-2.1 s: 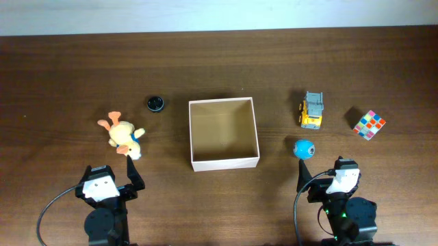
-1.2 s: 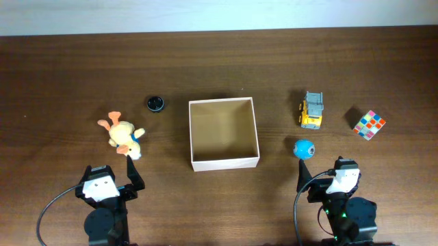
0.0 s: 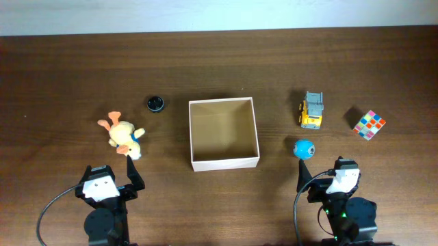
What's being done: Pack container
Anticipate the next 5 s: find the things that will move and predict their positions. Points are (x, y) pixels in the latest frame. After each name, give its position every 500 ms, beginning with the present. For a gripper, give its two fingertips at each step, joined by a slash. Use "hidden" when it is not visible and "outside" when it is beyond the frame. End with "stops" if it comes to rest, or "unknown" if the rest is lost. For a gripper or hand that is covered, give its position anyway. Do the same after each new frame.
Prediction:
robot's right gripper: (302, 161)/(336, 159) (302, 161)/(336, 159) (302, 161)/(336, 159) (302, 161)/(336, 159) (305, 158)/(340, 157) (332, 131)/(374, 137) (319, 99)/(360, 100) (300, 96)/(332, 104) (361, 107)/(389, 132) (378, 113)/(404, 138) (370, 105)/(395, 127)

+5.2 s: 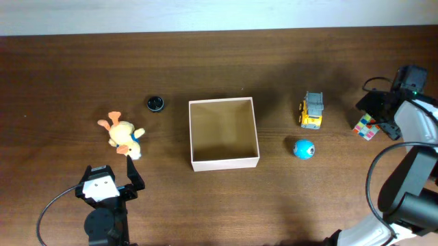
multicolored puzzle cube: (370, 125) (370, 125) (370, 125) (369, 125) (368, 126) (368, 126) (368, 125) (371, 122) (371, 104) (346, 94) (303, 96)
robot's right gripper: (365, 107)/(390, 129) (360, 110)/(384, 131) (358, 112)/(382, 133) (359, 115)/(379, 131) (358, 121)/(376, 135) (359, 119)/(378, 131) (362, 120)/(375, 129) (363, 119)/(377, 128) (369, 99)/(385, 107) (326, 68)/(343, 71) (253, 77)/(270, 74)

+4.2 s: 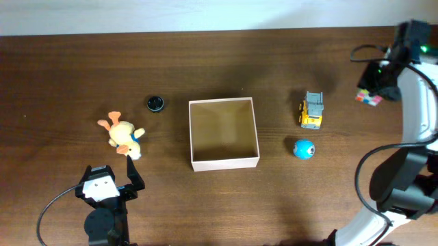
multicolored puzzle cube: (371, 94) (329, 95) (287, 96) (244, 98) (243, 105) (233, 110) (236, 115) (239, 114) (235, 123) stops
robot's right gripper: (361, 85)/(377, 91) (294, 66)/(311, 67) (239, 83)/(255, 79) (235, 95)/(251, 92) (234, 102)/(250, 101) (224, 111)/(240, 109) (226, 112)/(242, 110) (230, 109)/(246, 107) (229, 109)/(249, 106) (216, 115)/(237, 108) (213, 117)/(222, 114)

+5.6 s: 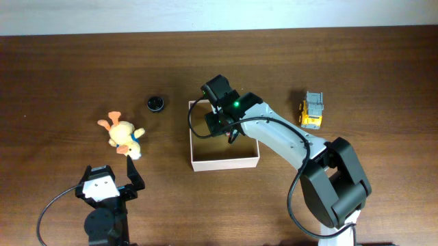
multicolored puzzle cube: (235, 125) (236, 125) (237, 124) hidden hidden hidden hidden hidden (246, 115) stops
robot's right gripper: (215, 124)/(222, 121) (213, 125)/(221, 122) (216, 122)/(223, 119) (216, 125)/(223, 123) (216, 122)/(224, 119) (221, 119)/(228, 116) (204, 117)/(231, 108) (192, 96)/(222, 85) (232, 83)/(263, 74) (294, 85)/(327, 88) (298, 100)/(329, 106)

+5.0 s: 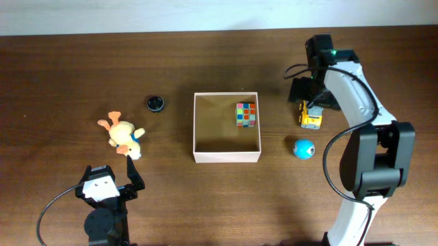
robot's right gripper: (297, 101)/(327, 107) (291, 107)/(321, 111) (301, 107)/(329, 111) (301, 109)/(325, 112) (304, 110)/(325, 112) (305, 110)/(324, 112) (306, 108)/(325, 109) (304, 106)/(322, 107) (299, 106)/(317, 106) stops

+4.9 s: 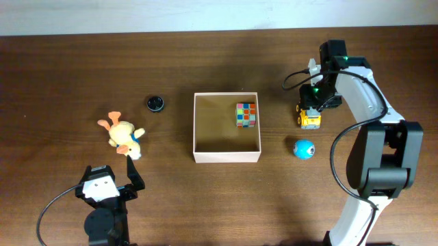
yellow and grey toy truck: (309, 111) (309, 111) (309, 110) (314, 95) (293, 83) (250, 96) (220, 103) (213, 111) (209, 113) (209, 124) (211, 129)
robot's right gripper: (302, 106)/(317, 105) (302, 106)/(317, 105) (303, 106)/(316, 105) (308, 88)/(321, 87) (285, 72)/(299, 70) (236, 90)/(250, 88) (211, 90)/(225, 90) (205, 104)/(217, 104) (200, 105)/(213, 105) (199, 105)/(213, 105) (202, 107)/(215, 107)

